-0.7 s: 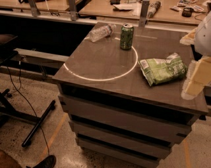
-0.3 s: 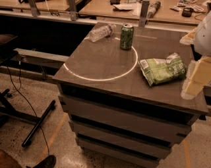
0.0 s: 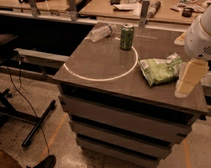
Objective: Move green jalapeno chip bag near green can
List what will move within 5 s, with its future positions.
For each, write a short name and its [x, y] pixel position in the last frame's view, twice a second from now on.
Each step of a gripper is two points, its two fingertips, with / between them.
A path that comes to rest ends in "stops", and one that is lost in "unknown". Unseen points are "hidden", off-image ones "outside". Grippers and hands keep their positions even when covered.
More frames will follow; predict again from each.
green jalapeno chip bag: [163, 70] [163, 70] [162, 70] [162, 71] [161, 72] [161, 73] [162, 72] [162, 64] [163, 56] [158, 56] [152, 54]
robot gripper: [180, 95]/[175, 42] [173, 90]/[170, 47] [169, 88]/[168, 51] [168, 87]/[167, 56] [167, 86]/[166, 61] [167, 84]/[166, 66] [167, 81]/[167, 71] [167, 71]/[167, 62] [167, 61]/[168, 54] [163, 61]/[163, 54] [157, 58]/[157, 51]

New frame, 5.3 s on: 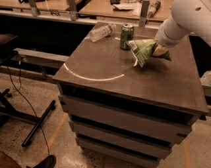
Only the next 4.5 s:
green jalapeno chip bag: [148, 51] [145, 49] [142, 47] [141, 47] [140, 47] [142, 42] [144, 42] [145, 43] [144, 44] [143, 43]
robot gripper: [153, 56]/[154, 49] [150, 53]/[150, 46] [147, 52]/[147, 45] [145, 51]/[146, 44] [145, 51]/[145, 43] [143, 59]/[146, 26] [143, 61]/[147, 22] [144, 61]/[147, 22] [145, 60]/[148, 20] [152, 58]/[159, 20]

